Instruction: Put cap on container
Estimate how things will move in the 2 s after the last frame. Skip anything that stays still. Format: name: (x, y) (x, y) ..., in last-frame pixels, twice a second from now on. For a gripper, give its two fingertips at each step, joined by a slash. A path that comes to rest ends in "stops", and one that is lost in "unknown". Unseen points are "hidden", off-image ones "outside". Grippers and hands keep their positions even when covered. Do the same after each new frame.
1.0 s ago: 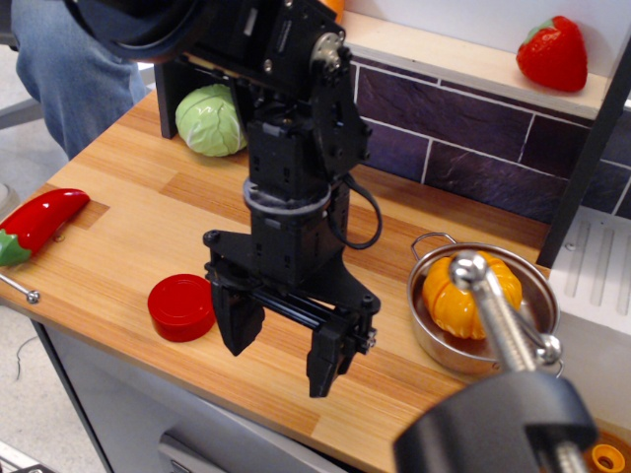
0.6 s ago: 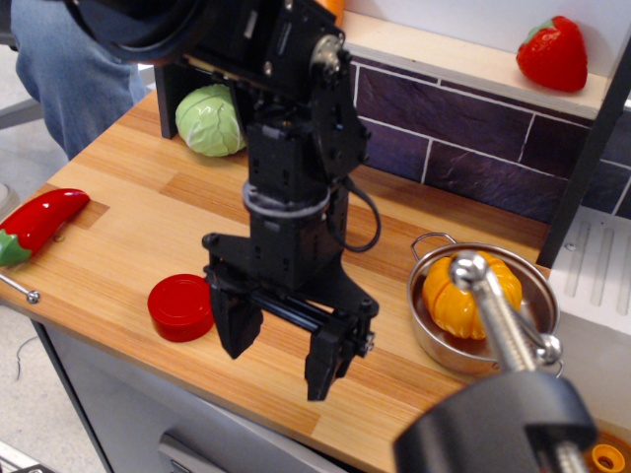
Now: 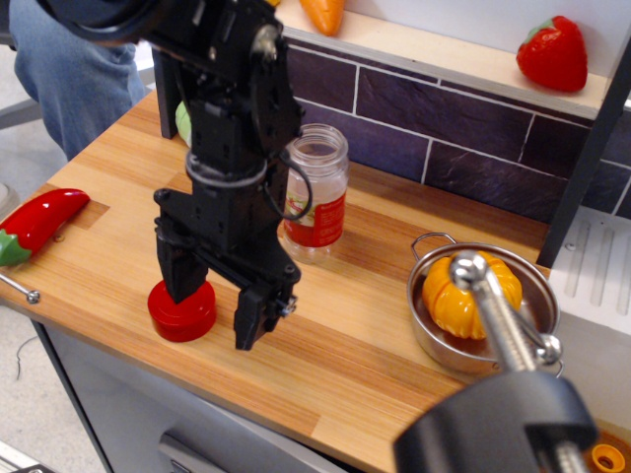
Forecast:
red cap: (182, 307) (187, 299) (209, 256) (232, 214) (254, 171)
black gripper: (178, 300)/(244, 348) (164, 288)/(224, 333) (182, 248)/(247, 285) (199, 208)/(270, 237) (217, 168)/(293, 189)

